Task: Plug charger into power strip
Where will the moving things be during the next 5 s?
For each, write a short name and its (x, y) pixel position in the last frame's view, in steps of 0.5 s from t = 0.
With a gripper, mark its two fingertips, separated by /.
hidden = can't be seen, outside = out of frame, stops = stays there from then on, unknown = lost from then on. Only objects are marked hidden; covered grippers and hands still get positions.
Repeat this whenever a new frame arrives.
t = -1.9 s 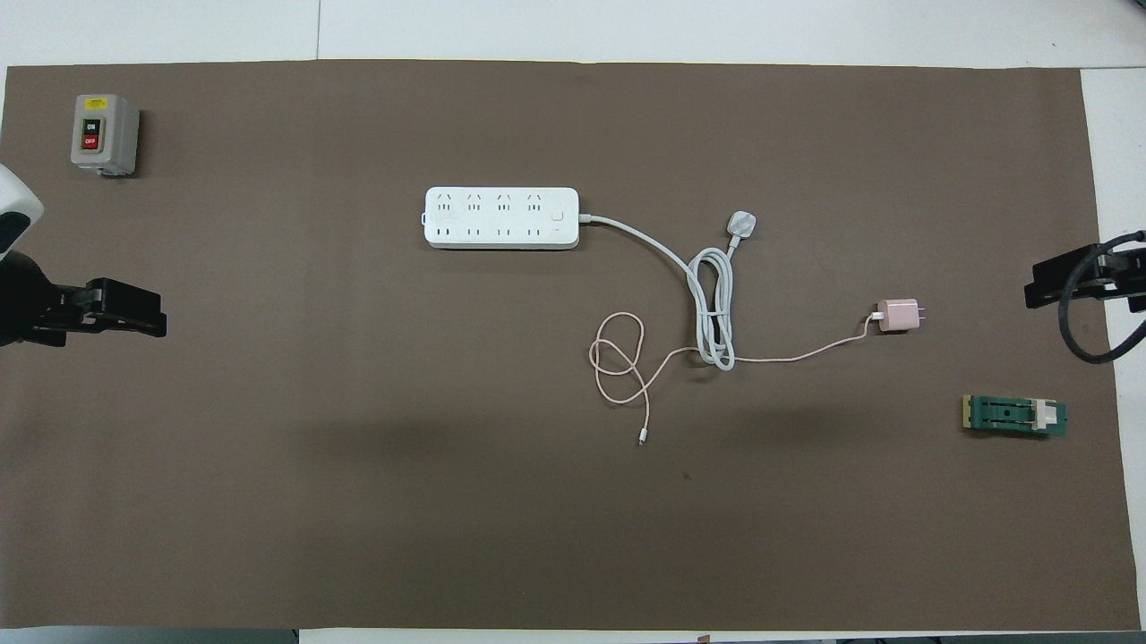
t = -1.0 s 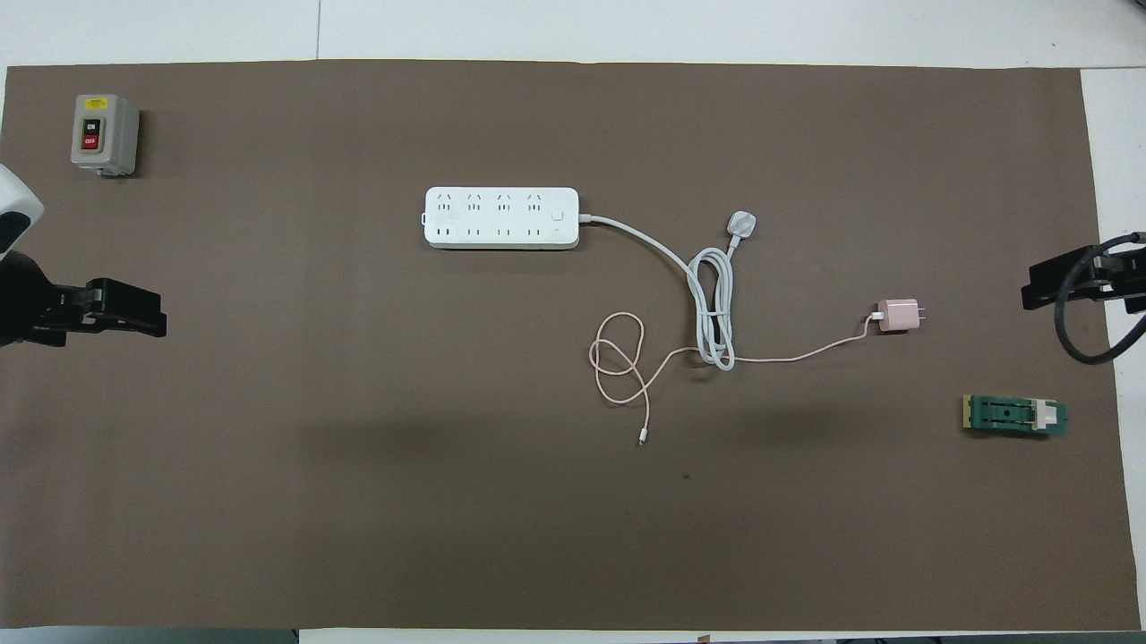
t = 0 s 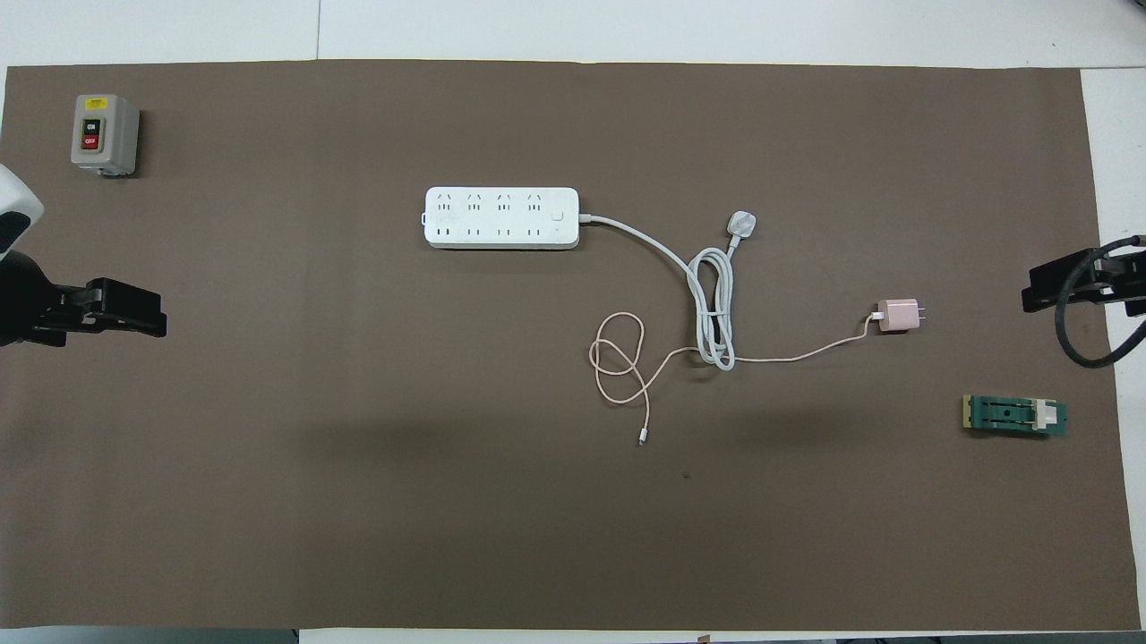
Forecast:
robot's left gripper: (156, 326)/(60, 336) (137, 326)/(39, 337) (232, 311)/(165, 323) (314, 305)/(278, 315) (366, 270)/(356, 291) (420, 272)/(431, 291) (509, 267)/(522, 289) (495, 254)/(508, 277) stops
robot's right gripper: (1129, 304)/(1031, 300) (1126, 318)/(1028, 302) (1108, 338)/(1018, 291) (1088, 356)/(1029, 280) (1037, 329)/(1015, 248) (994, 320)/(982, 245) (961, 331)/(937, 265) (948, 343)/(925, 279) (937, 346)/(924, 282) (925, 351)/(914, 289) (919, 354)/(909, 292)

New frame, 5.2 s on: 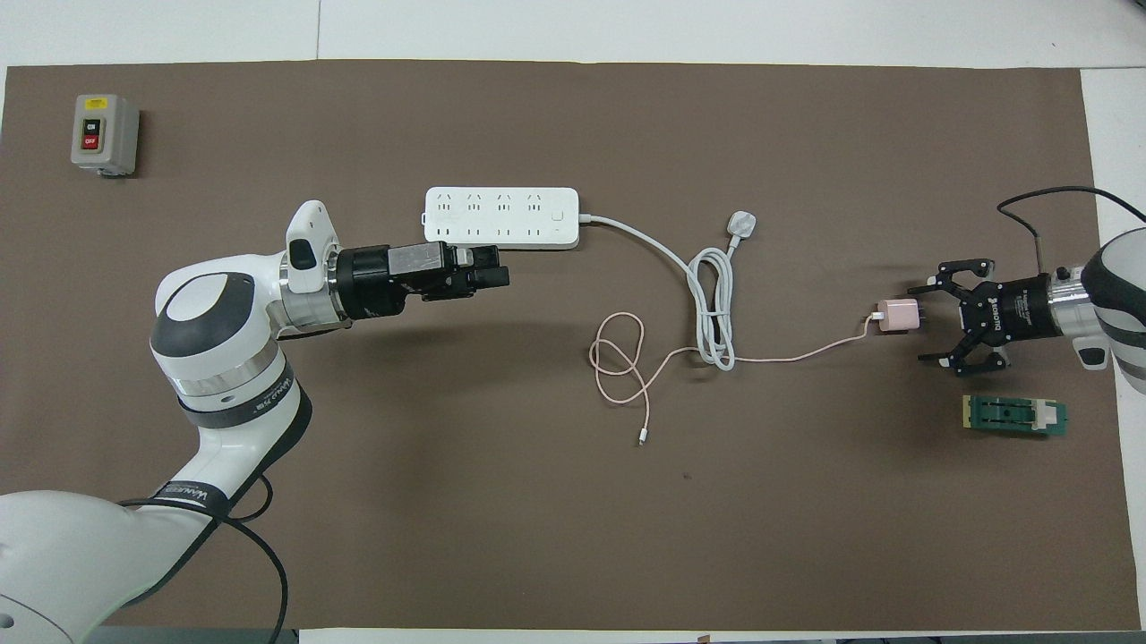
pink charger with cable: (897, 315) (897, 316) (888, 307) (847, 260) (737, 265) (643, 263) (588, 257) (549, 261) (533, 265) stops
robot's left gripper: (495, 253)/(505, 272) (494, 253)/(504, 271) (494, 253)/(504, 271) (494, 251)/(504, 269) (492, 248)/(503, 266) (493, 247)/(503, 265) (509, 255)/(517, 272) (529, 263)/(534, 279) (530, 262)/(535, 279) (525, 259)/(530, 276) (523, 259)/(527, 272)
robot's right gripper: (919, 354)/(909, 293) (907, 347)/(900, 302) (895, 324)/(889, 293) (850, 277)/(844, 242) (748, 287)/(740, 248) (627, 284)/(625, 244) (606, 275)/(606, 234) (553, 283)/(554, 243) (540, 284)/(541, 245) stops

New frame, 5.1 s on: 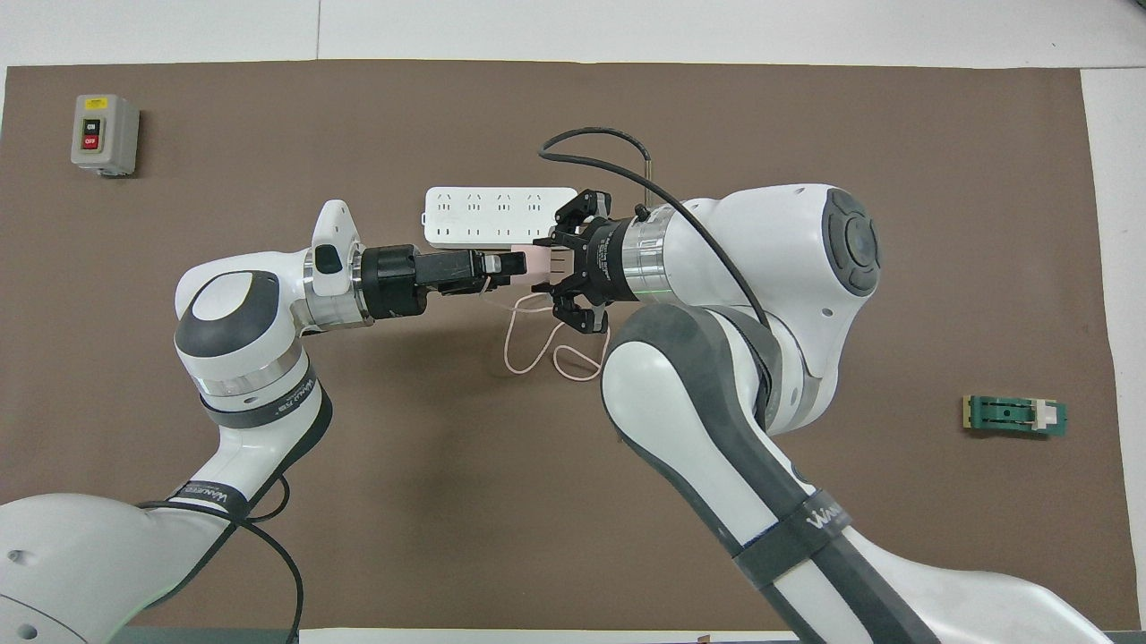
pink charger with cable: (530, 265) (532, 265) (532, 265) (532, 265) (531, 265) (525, 262) (499, 244) (451, 225) (372, 210) (299, 209) (261, 209)
robot's left gripper: (522, 259)/(527, 270) (512, 245)/(513, 251) (514, 244)/(513, 251) (523, 249)/(522, 255) (534, 252)/(534, 255) (532, 252)/(532, 254) (502, 235)/(503, 238) (459, 211)/(458, 217) (364, 197)/(356, 205) (303, 198)/(288, 205) (271, 200)/(253, 207)
robot's right gripper: (539, 284)/(539, 245) (539, 284)/(540, 245) (540, 283)/(541, 244) (541, 283)/(542, 244) (541, 283)/(542, 244) (538, 283)/(539, 244) (543, 302)/(547, 222) (571, 273)/(580, 191) (623, 257)/(618, 171) (761, 298)/(700, 247) (899, 324)/(817, 290)

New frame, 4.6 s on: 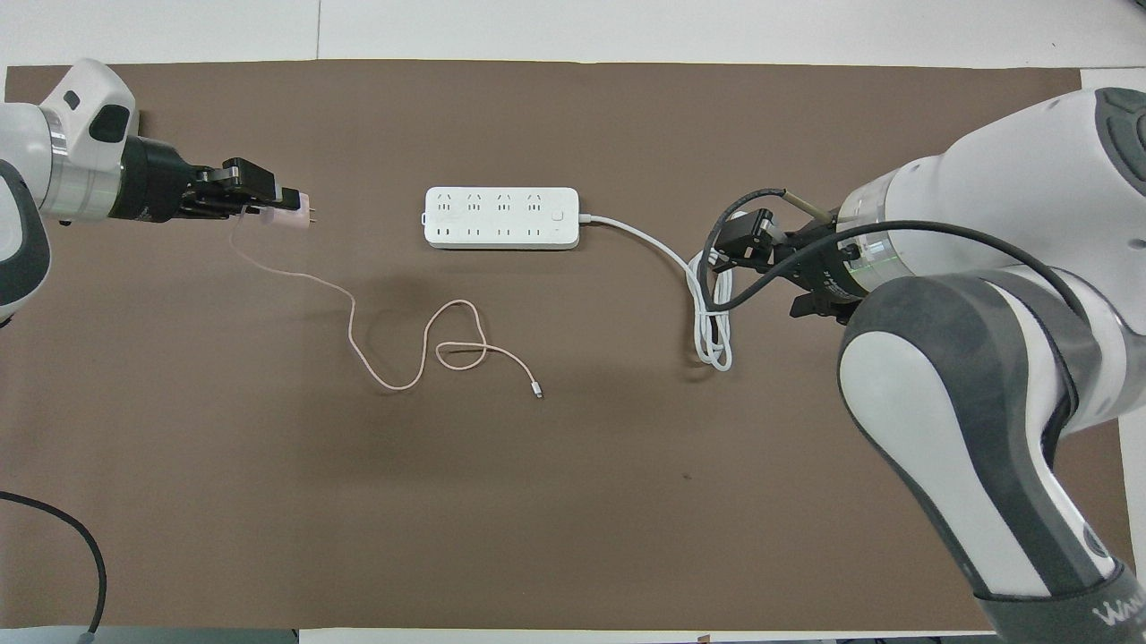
pink charger with cable: (286, 209) (255, 209) (226, 211) (225, 198) (268, 209) (331, 191) (389, 190) (426, 203) (431, 212) stops
robot's left gripper: (293, 199)/(276, 205) (263, 200)/(244, 207) (235, 201)/(213, 210) (229, 180)/(212, 201) (275, 194)/(264, 220) (333, 179)/(327, 204) (384, 183)/(384, 205) (420, 192)/(420, 214) (427, 199)/(427, 221) stops
robot's right gripper: (788, 304)/(719, 262) (942, 327)/(856, 293) (1052, 316)/(958, 288) (1061, 311)/(969, 290) (1057, 320)/(965, 300) (1080, 321)/(987, 298) (1101, 320)/(1008, 297) (1113, 307)/(1021, 298) (1115, 303)/(1022, 294) (1128, 301)/(1032, 292) (1128, 301)/(1033, 292)

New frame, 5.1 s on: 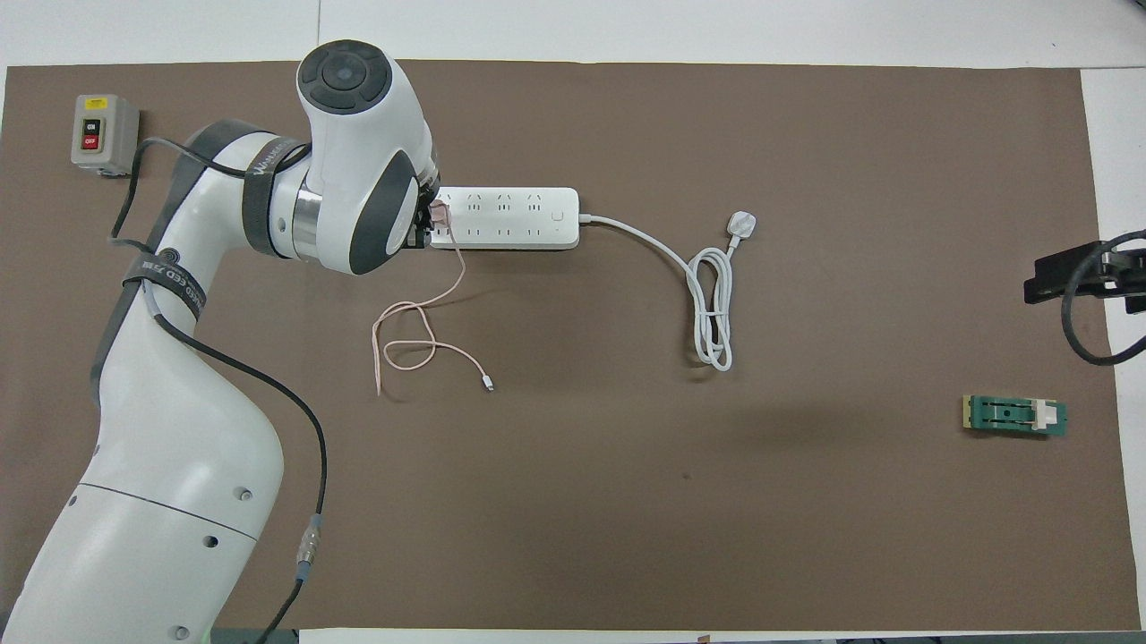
robot's left gripper: (426, 204)/(426, 226) (426, 209)/(425, 231) (426, 212)/(426, 233) (433, 213)/(433, 234) (431, 217)/(429, 238) (432, 215)/(430, 236) (433, 216)/(431, 237) (434, 218)/(432, 239) (435, 219)/(433, 240) (437, 208)/(431, 248) (373, 154)/(354, 228)

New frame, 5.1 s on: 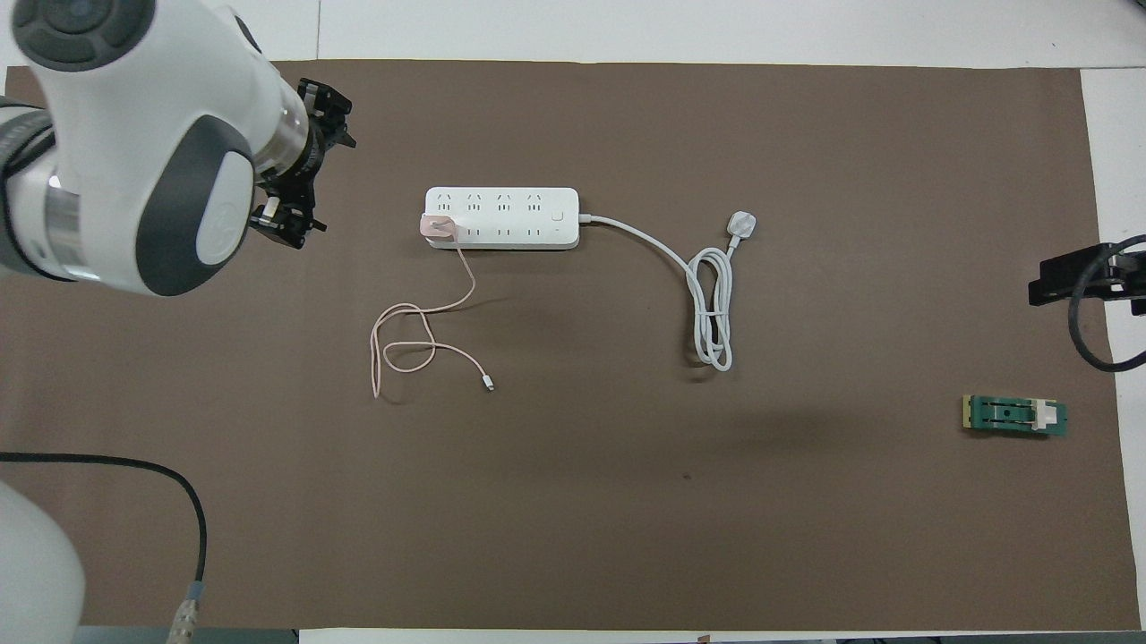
robot's left gripper: (345, 145)/(320, 222) (184, 149)/(114, 215) (90, 273)/outside (93, 277)/outside (103, 290)/(0, 313) (129, 291)/(25, 310) (138, 297)/(36, 310) (147, 293)/(45, 298) (158, 291)/(56, 292) (184, 294)/(86, 294) (184, 300)/(86, 302)

